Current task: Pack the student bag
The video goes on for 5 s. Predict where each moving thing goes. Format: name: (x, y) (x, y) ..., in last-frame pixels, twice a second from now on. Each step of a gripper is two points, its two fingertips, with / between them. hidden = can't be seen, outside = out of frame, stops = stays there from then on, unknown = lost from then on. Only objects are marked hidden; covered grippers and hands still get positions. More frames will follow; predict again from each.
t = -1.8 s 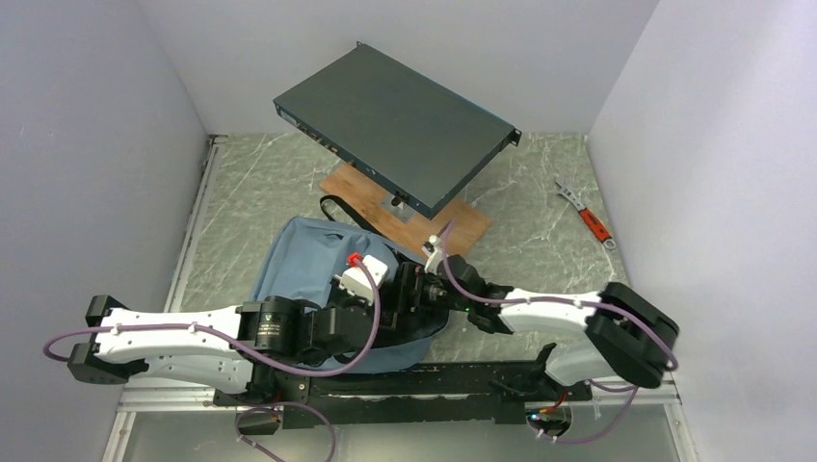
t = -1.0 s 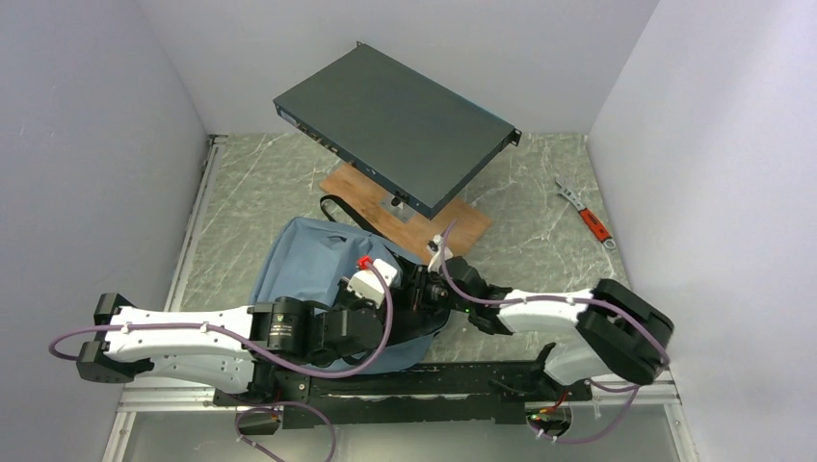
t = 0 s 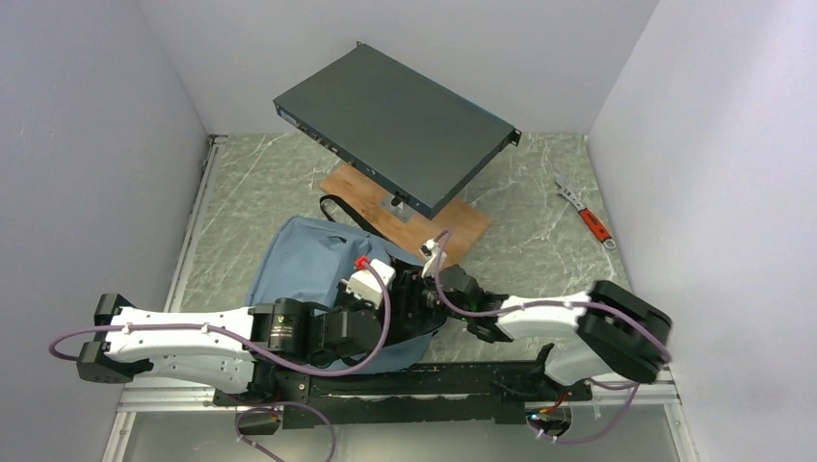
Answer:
robot's left gripper: (374, 302)/(374, 302) (382, 315)/(382, 315) (376, 329)/(376, 329) (353, 320)/(353, 320) (339, 311)/(339, 311) (338, 310)/(338, 310) (344, 315)/(344, 315) (365, 323)/(380, 364) (364, 307)/(383, 345) (350, 278)/(381, 296) (353, 276)/(384, 291)
robot's right gripper: (377, 305)/(390, 302) (425, 284)/(452, 284) (431, 276)/(455, 274) (402, 291)/(425, 260) (403, 291)/(412, 264) (395, 264)/(398, 255) (403, 268)/(404, 267) (407, 273)/(408, 270) (416, 272)/(416, 272) (406, 276)/(407, 276) (400, 278)/(412, 275)

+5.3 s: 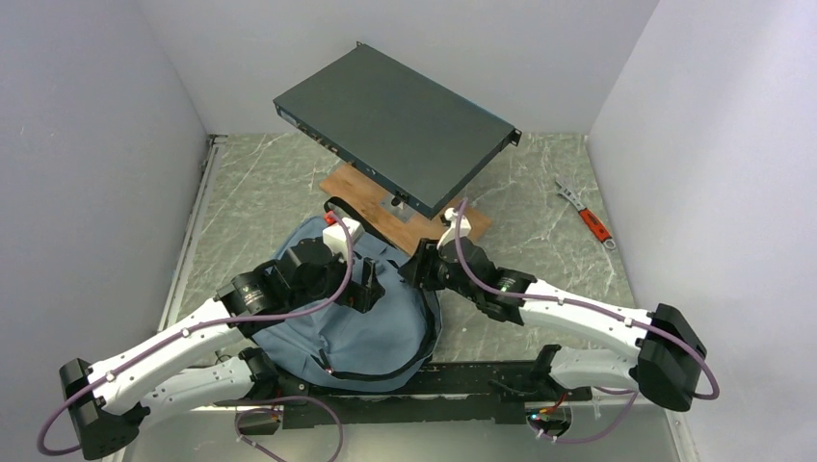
robot's left gripper: (351, 275)/(383, 290) (348, 272)/(380, 288) (347, 271)/(379, 287) (352, 268)/(384, 285) (360, 265)/(386, 272) (366, 257)/(393, 268) (400, 259)/(428, 264) (381, 279)/(408, 273) (382, 282)/(409, 271) (387, 284)/(399, 278) (382, 272)/(382, 272)
robot's right gripper: (399, 270)/(415, 269) (392, 283)/(409, 271) (393, 284)/(400, 277) (408, 277)/(409, 276) (410, 282)/(410, 282) (424, 298)/(424, 298) (428, 300)/(429, 299) (422, 303)/(423, 303) (411, 316)/(411, 315) (411, 315)/(411, 314) (411, 339)/(411, 338)

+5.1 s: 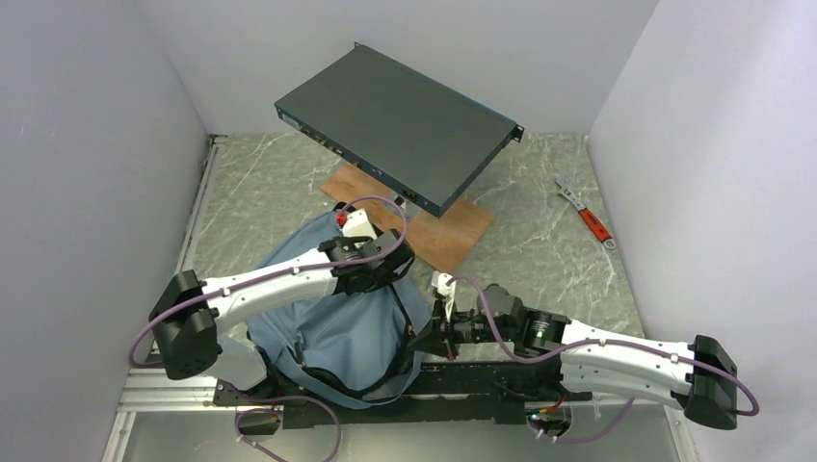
robot's left gripper: (381, 274)/(381, 274) (373, 251)/(373, 251) (376, 260)/(376, 260) (379, 263)/(379, 263) (379, 266)/(381, 266) (375, 269)/(401, 280) (402, 324)/(413, 334) (395, 325)/(407, 334) (396, 325)/(405, 333) (397, 322)/(408, 331) (400, 320)/(400, 320)
robot's right gripper: (409, 348)/(409, 348) (421, 378)/(423, 372) (414, 298)/(437, 288) (400, 293)/(414, 289) (402, 296)/(402, 296) stops

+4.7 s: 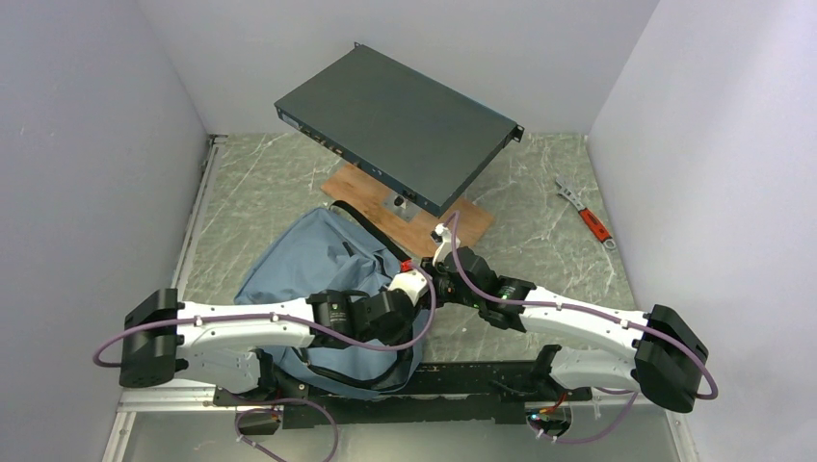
robot's left gripper: (396, 321)/(407, 330) (402, 321)/(402, 321) (402, 329)/(402, 329) (399, 333)/(399, 333) (411, 331)/(411, 331) (402, 334)/(409, 339) (365, 294)/(391, 296) (364, 293)/(390, 294) (365, 294)/(391, 295) (364, 293)/(391, 296) (375, 296)/(401, 288)
robot's right gripper: (400, 295)/(400, 295) (402, 294)/(406, 294) (395, 303)/(408, 303) (398, 305)/(399, 305) (404, 279)/(405, 279) (407, 273)/(411, 271) (410, 284)/(427, 279) (410, 301)/(425, 302) (416, 294)/(429, 296) (423, 290)/(424, 290) (414, 305)/(415, 304)

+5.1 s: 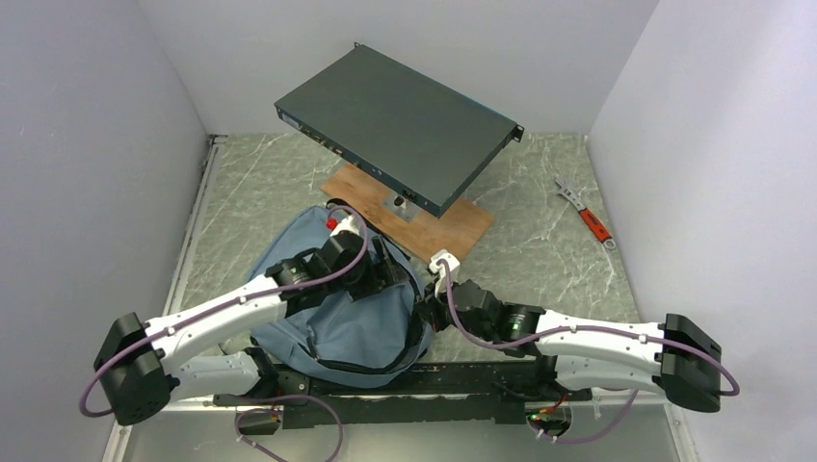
robot's left gripper: (379, 289)/(406, 277) (388, 284)/(401, 278) (390, 278)/(390, 278) (382, 282)/(403, 274) (396, 279)/(401, 277) (390, 267)/(390, 267) (382, 257)/(382, 257) (371, 256)/(399, 265) (386, 319)/(405, 334) (393, 312)/(407, 320) (391, 291)/(410, 311)
robot's right gripper: (415, 305)/(415, 305) (419, 308)/(420, 307) (422, 313)/(423, 311) (420, 308)/(420, 308) (421, 309)/(421, 308) (408, 333)/(408, 332) (414, 318)/(414, 318) (416, 294)/(416, 293) (417, 292)/(417, 292) (414, 300)/(414, 300) (411, 304)/(412, 304)

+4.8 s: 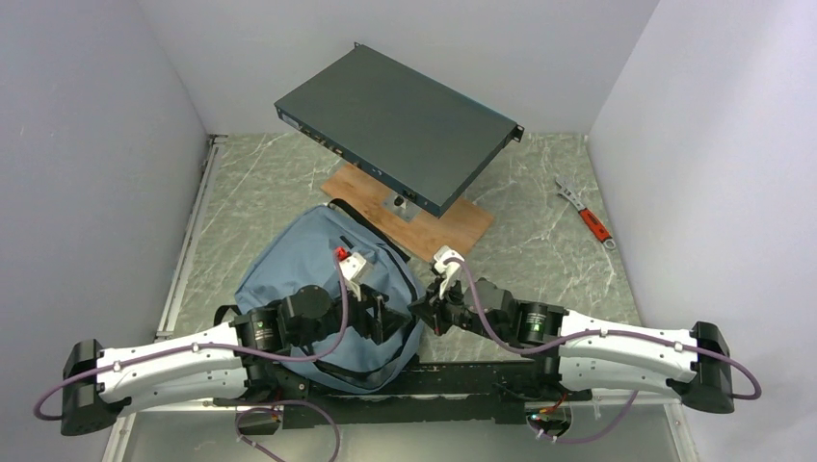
blue fabric backpack: (331, 300) (331, 300) (331, 300) (331, 300) (331, 300) (331, 299) (331, 296) (330, 294) (330, 294) (329, 294) (343, 289)
robot's left gripper: (388, 297)/(409, 317) (398, 288)/(413, 311) (415, 296)/(419, 306) (415, 301)/(415, 301) (406, 302)/(406, 302) (406, 300)/(406, 300) (407, 309)/(407, 309) (410, 328)/(410, 328) (403, 336)/(403, 336) (415, 339)/(415, 339) (416, 334)/(416, 334)
robot's right gripper: (410, 306)/(410, 306) (414, 304)/(414, 304) (411, 300)/(412, 300) (405, 297)/(432, 290) (411, 276)/(437, 277) (406, 288)/(419, 288) (404, 288)/(404, 288) (407, 264)/(408, 264) (390, 295)/(418, 285) (403, 306)/(424, 309) (433, 284)/(434, 284)

